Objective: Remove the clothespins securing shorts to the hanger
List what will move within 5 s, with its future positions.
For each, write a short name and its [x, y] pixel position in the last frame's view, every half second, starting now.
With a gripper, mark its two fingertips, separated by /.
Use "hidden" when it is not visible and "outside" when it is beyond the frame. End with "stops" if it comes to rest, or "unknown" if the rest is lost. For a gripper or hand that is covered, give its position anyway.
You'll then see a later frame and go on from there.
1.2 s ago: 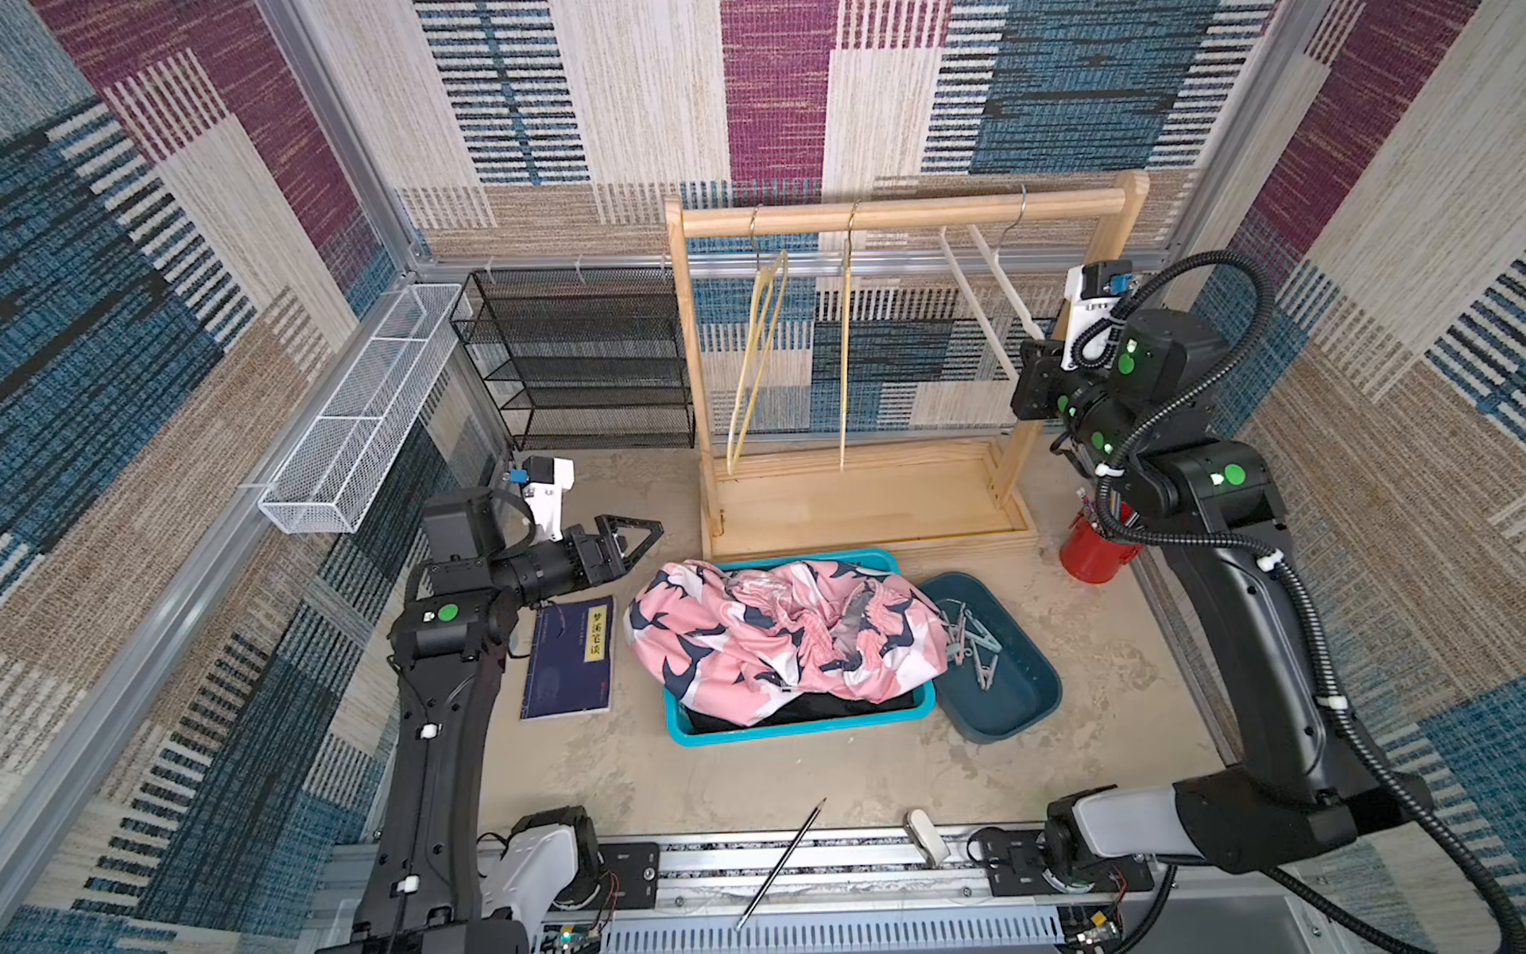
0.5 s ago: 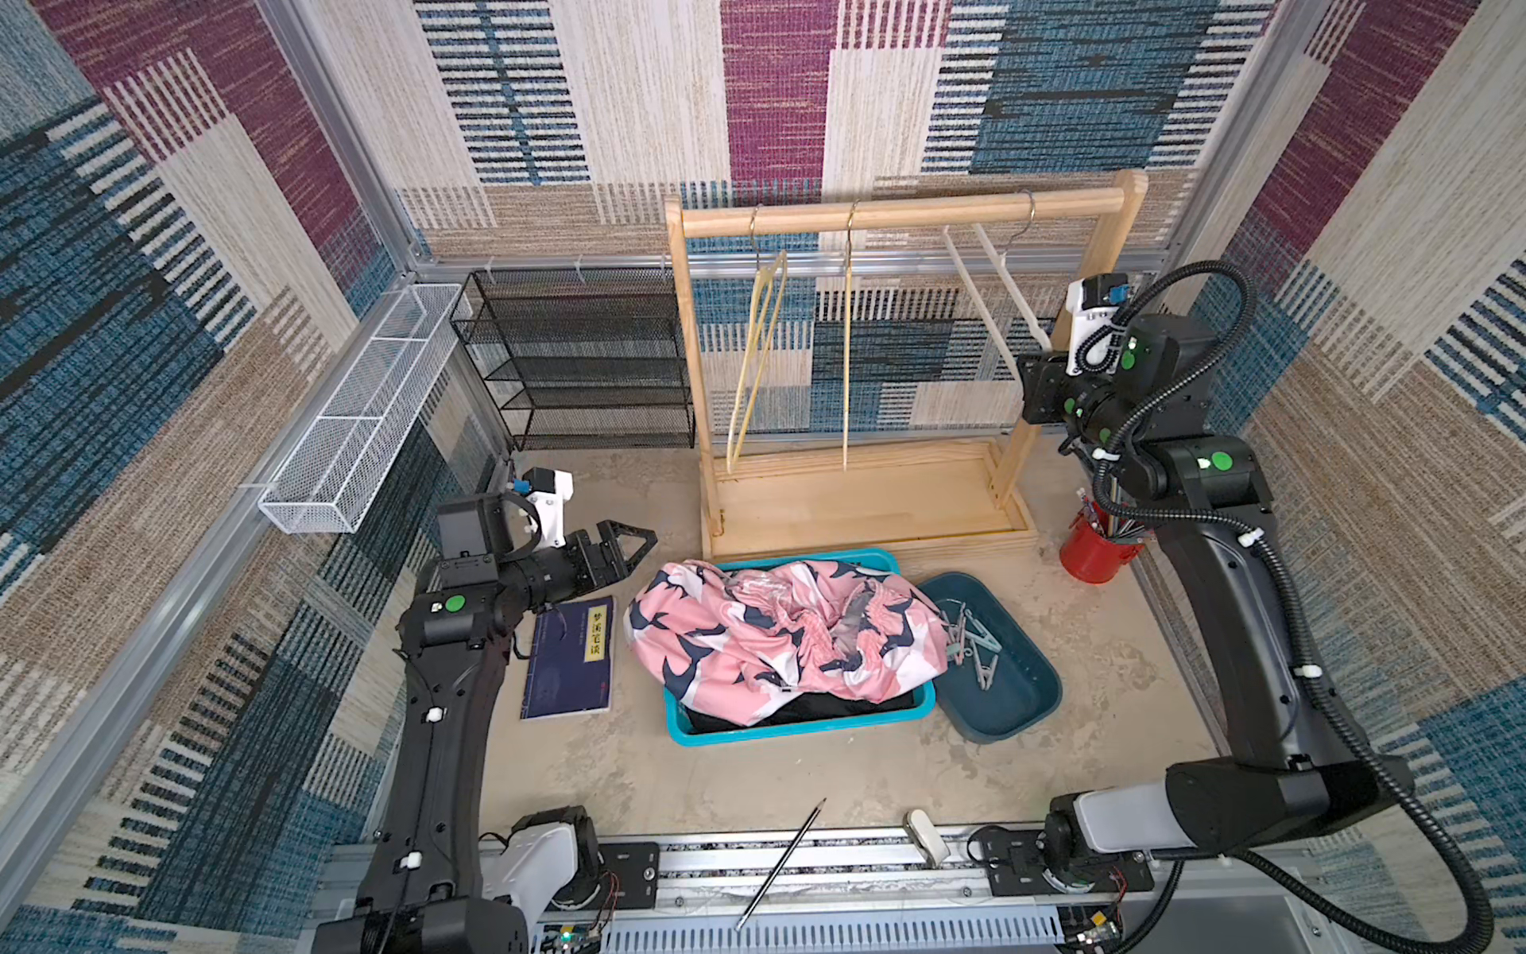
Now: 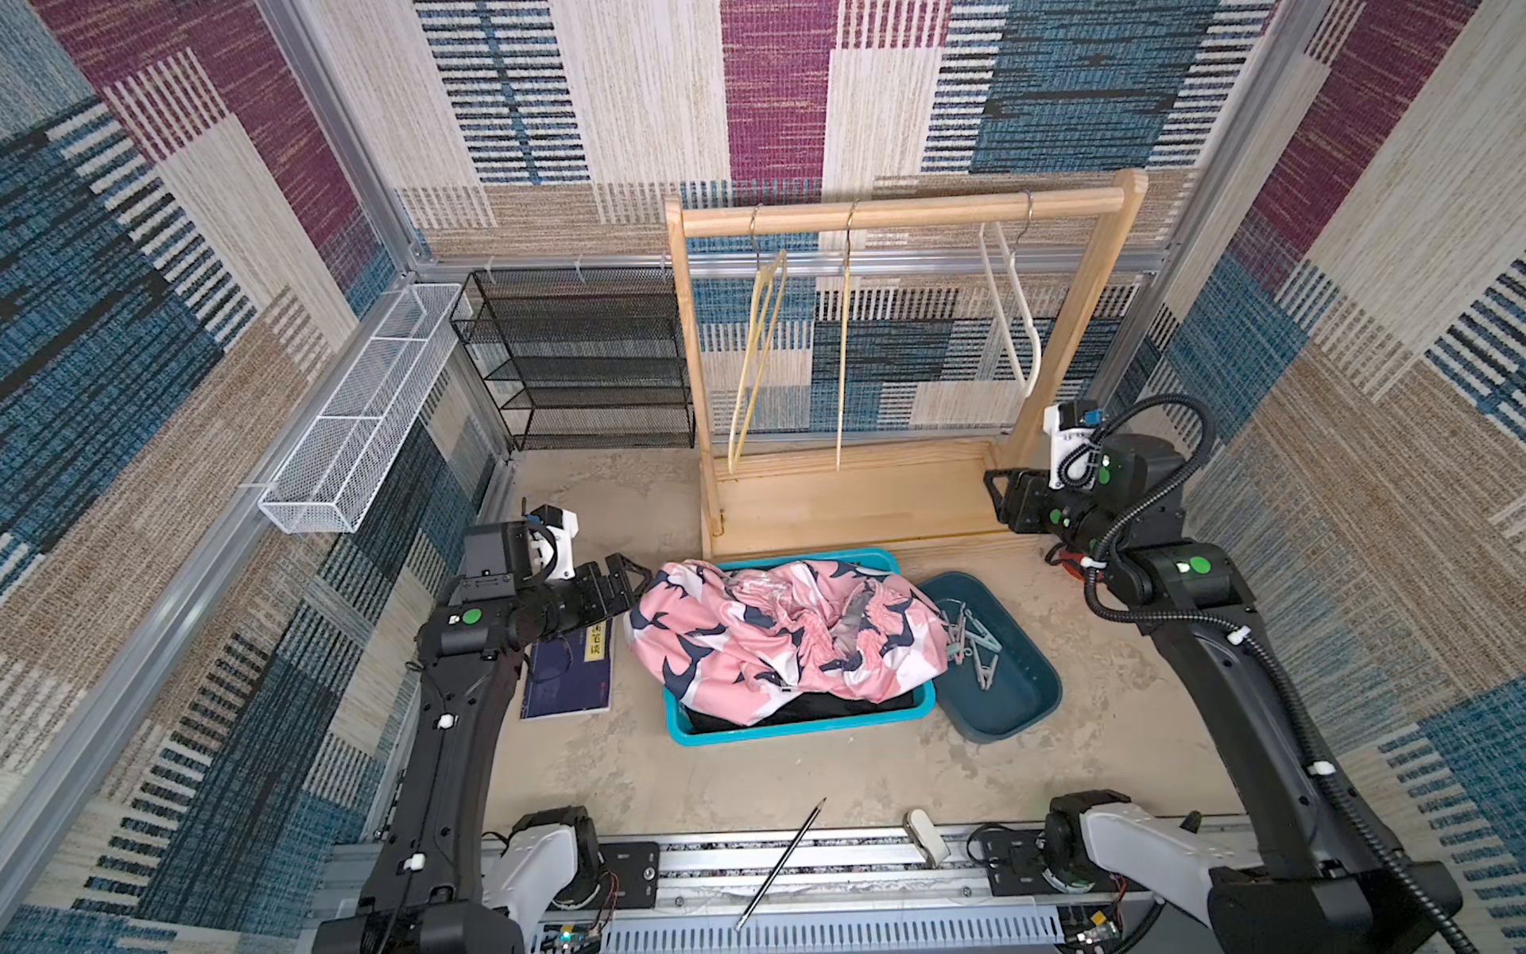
robot's left gripper: [602, 598]/[651, 576] [655, 610]/[703, 596] [713, 596]/[760, 588] [739, 635]/[785, 625] [736, 621]/[783, 609] [711, 588]/[764, 579] [682, 568]/[734, 553] [603, 547]/[660, 529] [567, 567]/[628, 555] [561, 563]/[622, 557] [576, 574]/[634, 571]
robot's right gripper: [986, 477]/[1021, 478] [916, 593]/[944, 592] [851, 633]/[874, 629] [819, 657]/[842, 651] [822, 656]/[848, 650] [835, 613]/[874, 607] [887, 585]/[929, 586] [952, 538]/[995, 540] [972, 520]/[1013, 519] [972, 535]/[1012, 533] [969, 543]/[1021, 540]

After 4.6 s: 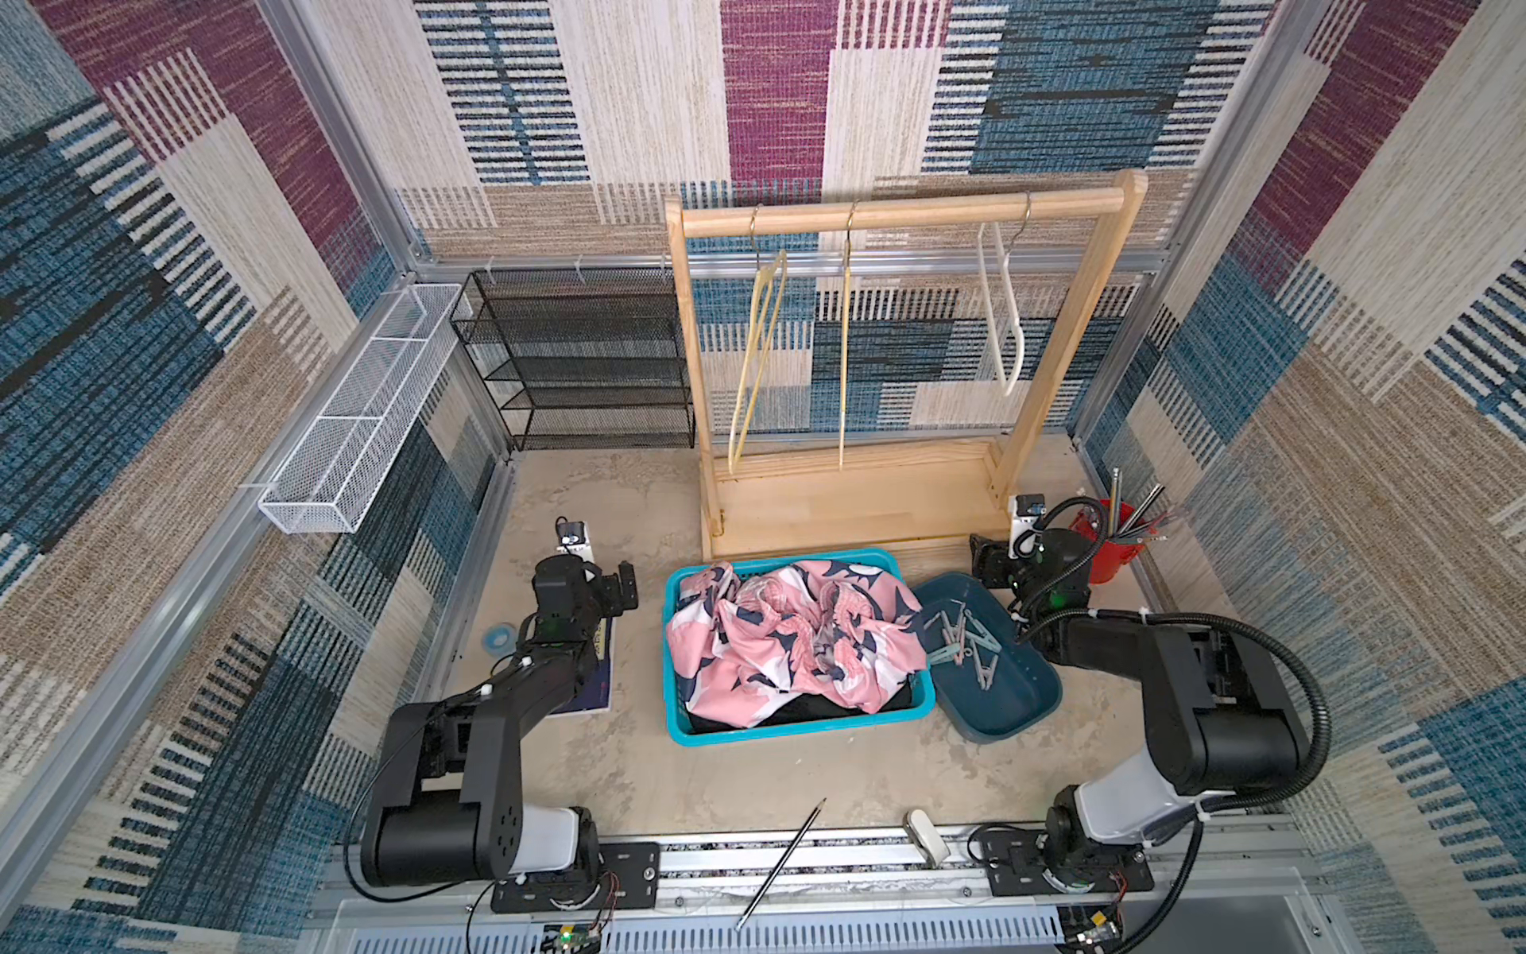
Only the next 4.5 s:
robot's right gripper: [973, 538]/[1013, 536] [968, 543]/[1024, 540] [972, 545]/[1029, 542] stops

